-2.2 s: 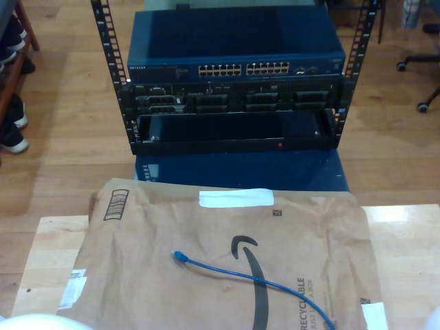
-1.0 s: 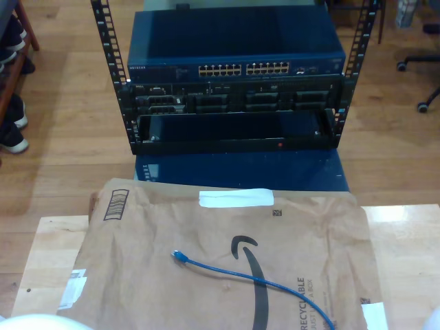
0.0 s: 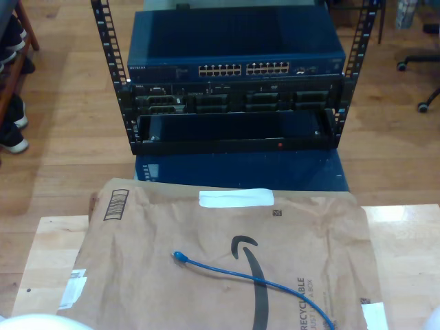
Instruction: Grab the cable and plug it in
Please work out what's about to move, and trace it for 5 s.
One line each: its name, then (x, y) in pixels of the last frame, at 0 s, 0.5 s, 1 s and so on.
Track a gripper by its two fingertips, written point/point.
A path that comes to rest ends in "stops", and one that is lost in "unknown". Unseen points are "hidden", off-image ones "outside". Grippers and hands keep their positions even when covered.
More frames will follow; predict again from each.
blue ethernet cable: (261, 280) (261, 280) (261, 280) (261, 280) (261, 280) (261, 280) (261, 280) (263, 279) (269, 270) (310, 241) (318, 203)
robot's left gripper: outside outside outside outside (47, 325)/(65, 283) (92, 308)/(107, 270) (109, 283)/(120, 248) (110, 280)/(121, 245) (110, 280)/(121, 245) (141, 236)/(149, 203) (169, 191)/(177, 158)
robot's right gripper: outside outside outside outside (328, 226)/(323, 262) (242, 233)/(240, 272) (215, 248)/(214, 285) (207, 251)/(205, 283) (209, 259)/(209, 265) (243, 218)/(243, 221) (234, 162)/(233, 165)

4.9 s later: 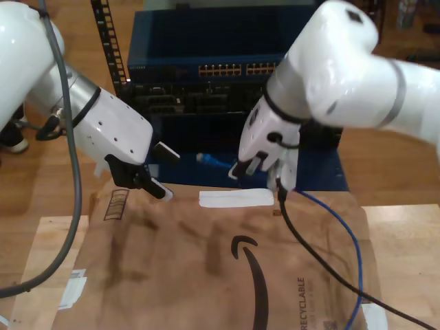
blue ethernet cable: (320, 204) (309, 202) (299, 201) (295, 195) (295, 195) (295, 195) (295, 195) (294, 195) (293, 196) (303, 197) (278, 196)
robot's left gripper: (167, 193)/(173, 161) (179, 166)/(185, 133) (189, 145)/(199, 115) (187, 142)/(195, 118) (192, 137)/(199, 118) (188, 134)/(192, 122) (183, 130)/(186, 123) (184, 130)/(186, 124) (185, 129)/(186, 124) (180, 133)/(180, 130) (180, 127)/(181, 125)
robot's right gripper: (239, 171)/(238, 174) (232, 166)/(232, 168) (229, 155)/(229, 157) (228, 147)/(229, 149) (228, 147)/(229, 150) (228, 147)/(228, 149) (228, 147)/(228, 150) (227, 147)/(227, 149) (224, 148)/(224, 150) (223, 139)/(225, 152) (215, 112)/(217, 155)

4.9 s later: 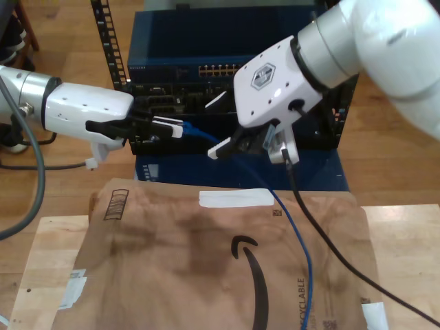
blue ethernet cable: (276, 197) (286, 191) (280, 199) (279, 201) (285, 192) (292, 191) (295, 187) (297, 184) stops
robot's left gripper: (176, 131)/(176, 129) (167, 123)/(169, 123) (163, 136)/(166, 136) (159, 133)/(162, 134) (164, 120)/(167, 121) (168, 120)/(172, 120) (164, 116)/(168, 117) (158, 111)/(163, 111) stops
robot's right gripper: (213, 111)/(216, 151) (219, 105)/(224, 152) (201, 83)/(208, 134) (202, 95)/(210, 148) (189, 92)/(197, 146) (192, 92)/(198, 139) (180, 86)/(187, 137) (179, 73)/(186, 133) (181, 84)/(185, 124) (180, 90)/(183, 121) (179, 97)/(181, 117)

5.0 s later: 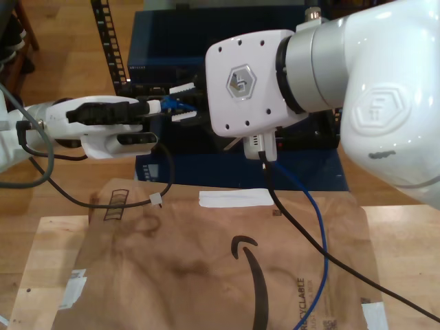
blue ethernet cable: (297, 183) (301, 183) (320, 176) (343, 184) (367, 192) (390, 201) (391, 202) (391, 202) (391, 202) (391, 204) (395, 207)
robot's left gripper: (157, 110)/(162, 110) (158, 110)/(163, 110) (139, 109)/(171, 110) (104, 114)/(127, 113) (7, 223)/(29, 208) outside outside outside outside outside outside
robot's right gripper: (179, 97)/(181, 117) (178, 98)/(180, 114) (178, 102)/(178, 110) (221, 89)/(221, 96) (282, 102)/(282, 108) (285, 111)/(284, 117) (286, 115)/(285, 121) (287, 111)/(286, 117) (286, 113)/(286, 119) (287, 116)/(286, 121) (287, 121)/(286, 127)

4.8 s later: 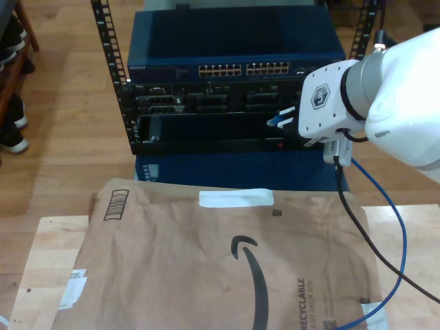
blue ethernet cable: (393, 205) (398, 211) (383, 221) (381, 215) (386, 205) (394, 196) (394, 200) (387, 202) (376, 207) (359, 207) (351, 218)
robot's right gripper: (288, 119)/(287, 124) (287, 126)/(287, 132) (273, 149)/(272, 154) (258, 142)/(259, 148) (266, 132)/(267, 138) (257, 132)/(259, 137) (248, 142)/(250, 148) (242, 130)/(244, 136) (241, 119)/(242, 125) (244, 102)/(244, 108) (235, 126)/(235, 131)

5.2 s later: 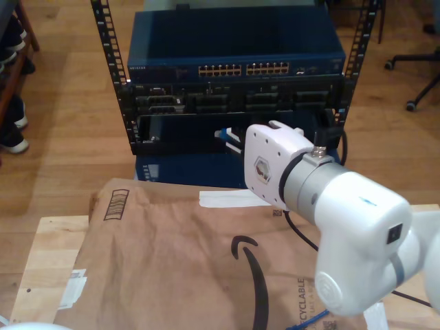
blue ethernet cable: (351, 227) (319, 191) (330, 189) (351, 196) (357, 182) (364, 172) (352, 168) (346, 166) stops
robot's right gripper: (235, 134)/(235, 139) (209, 93)/(209, 99) (236, 88)/(235, 93) (274, 87)/(272, 91) (289, 87)/(288, 92) (299, 80)/(298, 83) (286, 79)/(285, 83) (284, 80)/(283, 84) (285, 81)/(284, 84) (289, 79)/(288, 82) (290, 76)/(289, 80)

